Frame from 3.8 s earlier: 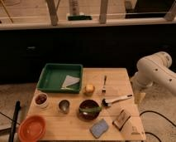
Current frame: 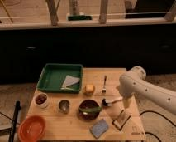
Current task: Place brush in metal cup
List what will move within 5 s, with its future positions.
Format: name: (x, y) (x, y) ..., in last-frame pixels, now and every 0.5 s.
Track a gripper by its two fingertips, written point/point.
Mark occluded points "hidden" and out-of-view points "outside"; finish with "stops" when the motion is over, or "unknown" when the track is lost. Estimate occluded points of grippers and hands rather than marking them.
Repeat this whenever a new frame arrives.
white dish brush with black bristles: (115, 101) (115, 101) (115, 101) (115, 101) (115, 101) (115, 101) (115, 101) (116, 101) (115, 99) (114, 98) (113, 96)
robot's right gripper: (126, 108)/(117, 90) (127, 109)/(117, 92) (128, 110)/(117, 94) (127, 109)/(117, 93) (126, 108)/(115, 92) (125, 107)/(115, 91) (124, 106)/(115, 92) (120, 102)/(117, 97) (119, 99)/(118, 98) (120, 97)/(119, 96) (119, 96)/(118, 95)

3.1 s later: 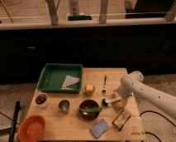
white dish brush with black bristles: (115, 101) (116, 101) (115, 99) (114, 97) (113, 96) (111, 94) (110, 93) (108, 92) (105, 93) (102, 93) (99, 93)
robot's right gripper: (123, 106)/(115, 94) (119, 101)/(117, 98) (119, 99)/(118, 98) (120, 97)/(119, 96) (119, 96)/(118, 95) (116, 94)/(115, 93) (113, 91)/(113, 90) (110, 89)/(109, 89) (105, 88)/(104, 87) (101, 88)/(100, 87) (97, 87)/(96, 86)

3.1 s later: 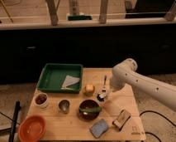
white dish brush with black bristles: (110, 92) (107, 92) (104, 93) (102, 93) (99, 93) (96, 93) (93, 93) (90, 93) (87, 94) (85, 94) (82, 94)
robot's right gripper: (113, 91)/(112, 90) (109, 89)/(108, 88) (105, 88)/(104, 87) (101, 88)/(100, 87) (96, 87)/(95, 86) (93, 86)/(92, 85) (90, 85)/(89, 85) (88, 86)/(87, 85) (86, 86)/(85, 86) (85, 87)/(84, 87) (85, 89)/(84, 88)

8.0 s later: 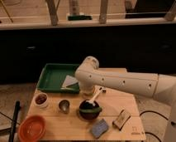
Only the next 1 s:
robot's right gripper: (88, 94)/(85, 93) (87, 93)/(84, 93) (92, 95)/(80, 92)

